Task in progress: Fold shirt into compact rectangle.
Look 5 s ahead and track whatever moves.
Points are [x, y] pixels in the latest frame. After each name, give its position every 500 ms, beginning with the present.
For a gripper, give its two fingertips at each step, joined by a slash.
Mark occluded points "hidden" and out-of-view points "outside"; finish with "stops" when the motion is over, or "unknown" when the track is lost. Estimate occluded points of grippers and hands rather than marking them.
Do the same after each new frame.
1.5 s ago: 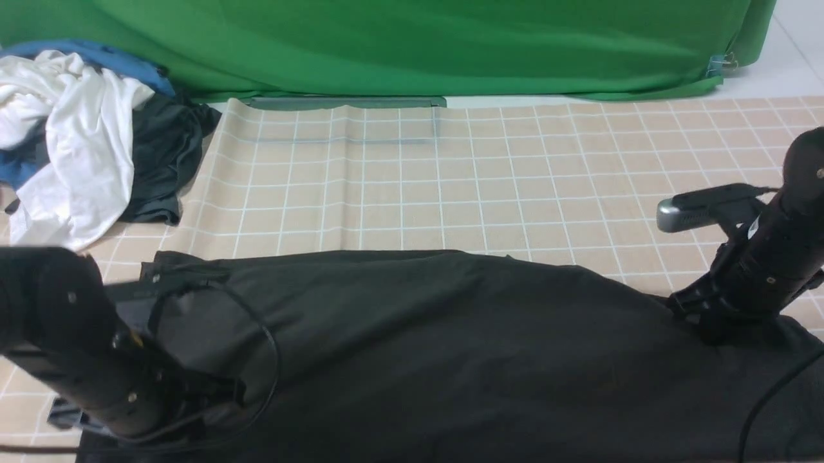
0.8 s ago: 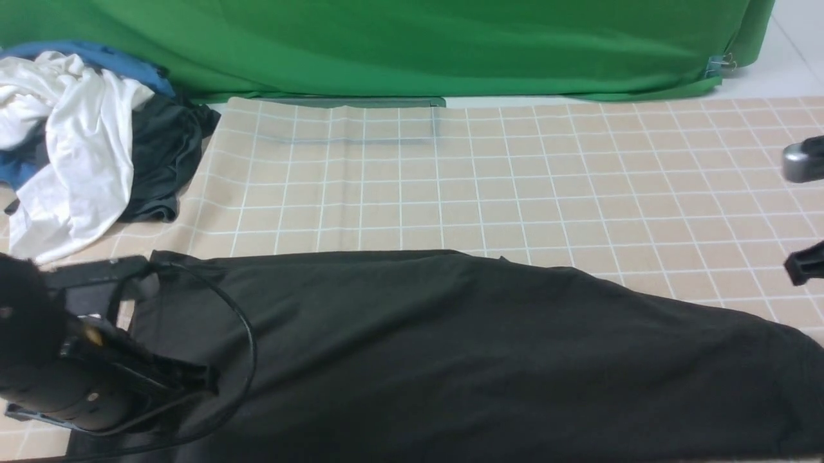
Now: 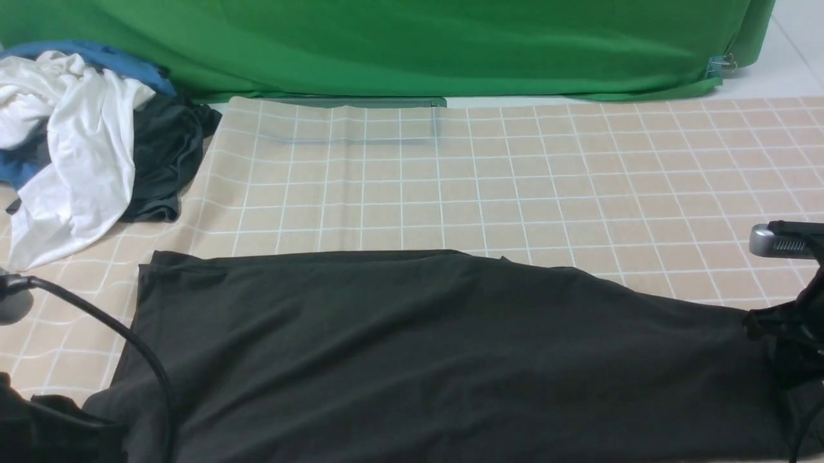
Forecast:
dark gray shirt: [451, 360] [428, 355] [406, 349] [371, 352] [350, 360] stops
robot's left gripper: [103, 442]/[106, 442] [100, 450]/[103, 450] [101, 432]/[104, 432] outside outside outside outside [118, 328]/[120, 327] [212, 352]/[215, 352] [173, 304]/[175, 304] [179, 306]/[181, 306]
robot's right gripper: [786, 387]/[800, 388] outside [632, 182]/[646, 180] [339, 237]/[353, 233] [212, 310]/[240, 307] [307, 306]/[320, 299] [231, 444]/[234, 441] [405, 161]/[408, 159] [582, 255]/[585, 254] [555, 245]/[576, 239] [491, 252]/[537, 249]

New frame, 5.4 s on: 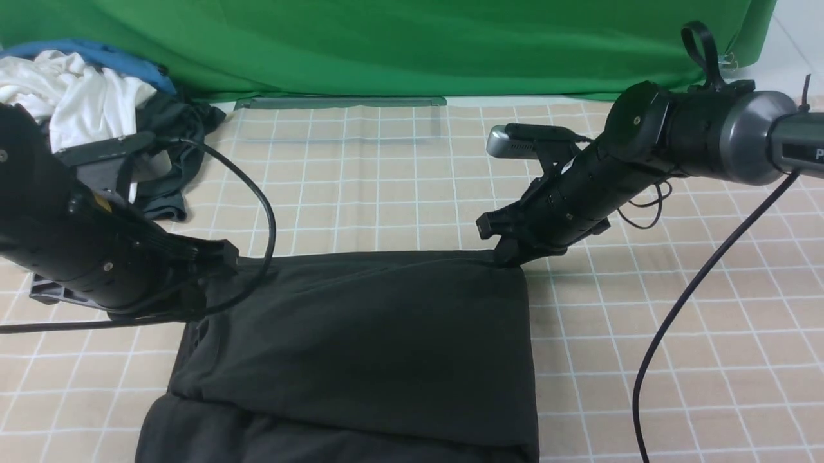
dark gray shirt: [350, 360] [397, 322] [409, 313] stops
robot's left gripper: [195, 308]/[197, 308] [177, 282]/[179, 281] [142, 263]/[144, 263] outside [16, 256]/[19, 256] [21, 262]/[24, 262] outside [19, 392]/[22, 392] [9, 390]/[12, 390] stops
robot's right gripper: [499, 261]/[506, 260] [523, 194]/[529, 194] [579, 171]/[608, 167] outside outside outside outside outside outside outside outside

